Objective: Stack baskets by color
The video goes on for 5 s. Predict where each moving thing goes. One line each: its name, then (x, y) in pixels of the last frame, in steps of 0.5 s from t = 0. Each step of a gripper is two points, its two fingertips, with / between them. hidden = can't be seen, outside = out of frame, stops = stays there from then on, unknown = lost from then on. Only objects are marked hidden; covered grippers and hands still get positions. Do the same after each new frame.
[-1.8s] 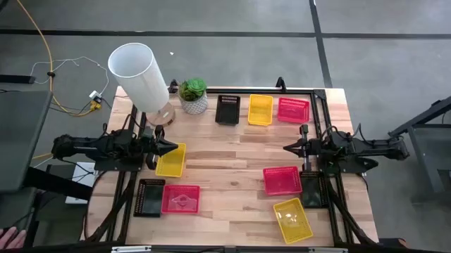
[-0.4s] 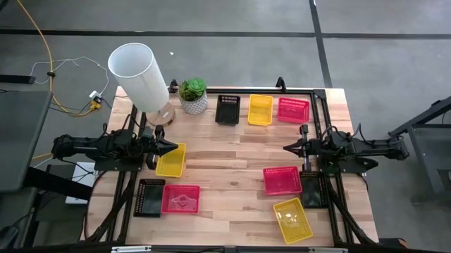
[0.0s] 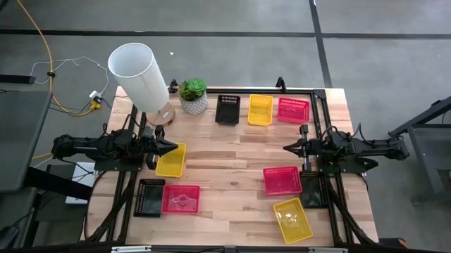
robot's left gripper: (178, 147)/(177, 147) (178, 147)/(177, 147) (178, 147)/(178, 147) (178, 147)/(178, 147) (177, 147)/(177, 147) (171, 130)/(171, 130) (176, 124)/(176, 124) stops
robot's right gripper: (283, 148)/(283, 148) (283, 148)/(283, 148) (283, 148)/(283, 148) (283, 148)/(283, 148) (285, 144)/(285, 144) (312, 111)/(312, 111) (290, 109)/(290, 109) (289, 108)/(295, 106) (285, 117)/(293, 114) (288, 124)/(294, 117) (287, 124)/(289, 120)

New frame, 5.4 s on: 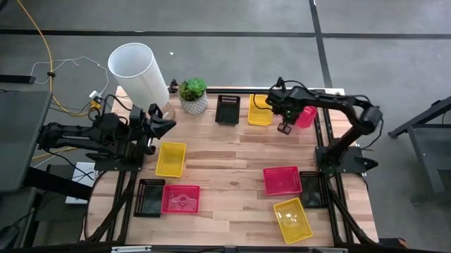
pink plastic basket: (299, 111) (296, 133) (286, 164) (282, 175) (281, 178) (282, 180) (283, 181) (279, 179) (271, 174) (267, 171) (267, 171)
pink plastic basket: (283, 181) (283, 181) (283, 181) (283, 181) (283, 181) (283, 181) (283, 181) (279, 179) (271, 175) (267, 172) (267, 172)
robot's right gripper: (291, 120)/(291, 120) (289, 136)/(289, 136) (282, 183)/(282, 183) (281, 190)/(281, 190) (282, 191)/(281, 187) (281, 185)/(279, 172) (276, 181)/(276, 180) (264, 174)/(264, 174) (253, 164)/(253, 164) (263, 145)/(263, 145) (264, 147)/(264, 147)

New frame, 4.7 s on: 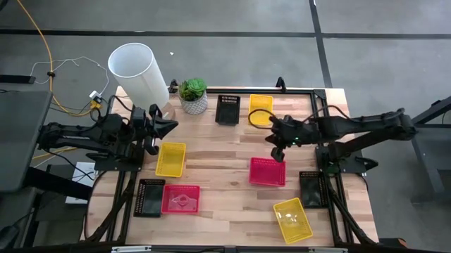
pink plastic basket: (180, 199) (180, 199) (180, 199) (180, 199) (181, 199) (181, 199) (181, 199) (195, 190) (217, 175) (257, 172) (261, 170)
robot's left gripper: (178, 123)/(178, 123) (181, 128)/(181, 128) (182, 128)/(182, 128) (190, 133)/(190, 133) (190, 166)/(188, 175) (193, 179)/(191, 189) (193, 186)/(192, 191) (199, 186)/(199, 187) (222, 160)/(222, 160) (270, 159)/(270, 159) (273, 155)/(273, 155)
robot's right gripper: (266, 139)/(266, 139) (265, 134)/(265, 134) (265, 128)/(265, 128) (265, 128)/(265, 128) (264, 129)/(264, 129) (264, 131)/(264, 131) (264, 131)/(264, 131) (264, 129)/(264, 129) (271, 121)/(271, 121) (284, 111)/(284, 111) (285, 110)/(285, 110)

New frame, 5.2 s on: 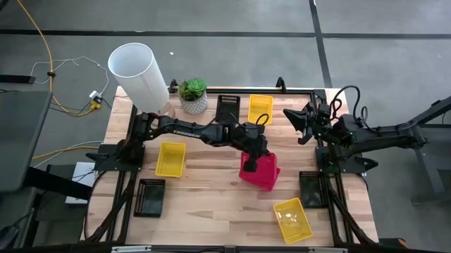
robot's left gripper: (270, 156)/(270, 156) (266, 159)/(266, 159) (266, 150)/(264, 158) (253, 124)/(252, 134) (215, 133)/(214, 138) (190, 135)/(190, 135) (189, 135)/(189, 135) (189, 135)/(189, 135) (189, 135)/(189, 135) (193, 136)/(194, 140) (182, 151)/(187, 157)

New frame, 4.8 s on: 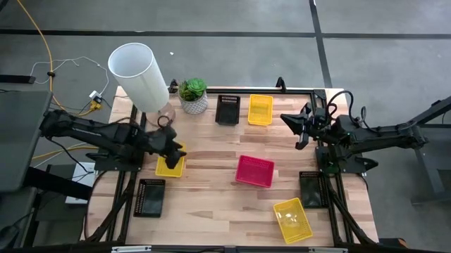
yellow plastic basket: (171, 160) (171, 160) (171, 159) (172, 158) (188, 157) (216, 142) (231, 136) (238, 135) (252, 136) (270, 133) (271, 116)
robot's left gripper: (182, 148)/(186, 154) (181, 154)/(188, 159) (180, 159)/(187, 163) (178, 168)/(184, 172) (188, 172)/(188, 172) (211, 155)/(211, 155) (225, 149)/(225, 149) (230, 148)/(230, 148) (234, 147)/(234, 150) (222, 119)/(223, 125) (203, 109)/(203, 110)
robot's right gripper: (281, 115)/(281, 115) (281, 115)/(281, 115) (280, 116)/(280, 116) (280, 116)/(280, 116) (280, 114)/(280, 114) (259, 127)/(260, 126) (249, 129)/(257, 127) (246, 135)/(253, 133) (256, 132)/(257, 132) (291, 121)/(291, 121) (273, 115)/(273, 115)

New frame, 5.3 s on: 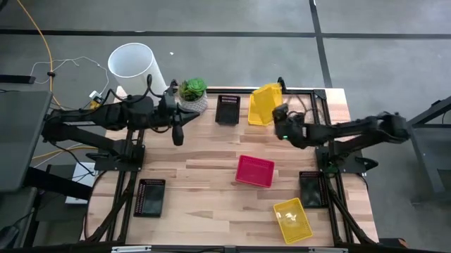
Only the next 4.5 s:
yellow plastic basket: (268, 103) (261, 102) (258, 101) (261, 105) (266, 110) (272, 110) (271, 109) (266, 109) (263, 113) (263, 115)
robot's left gripper: (200, 113)/(200, 113) (192, 118)/(192, 118) (187, 118)/(187, 118) (187, 117)/(187, 117) (187, 117)/(187, 117) (186, 112)/(186, 112) stops
robot's right gripper: (272, 111)/(272, 111) (269, 109)/(269, 109) (270, 113)/(270, 113) (274, 116)/(274, 116) (282, 112)/(282, 112) (278, 97)/(278, 97) (267, 93)/(267, 93) (257, 100)/(257, 100) (255, 102)/(255, 102) (254, 104)/(254, 104)

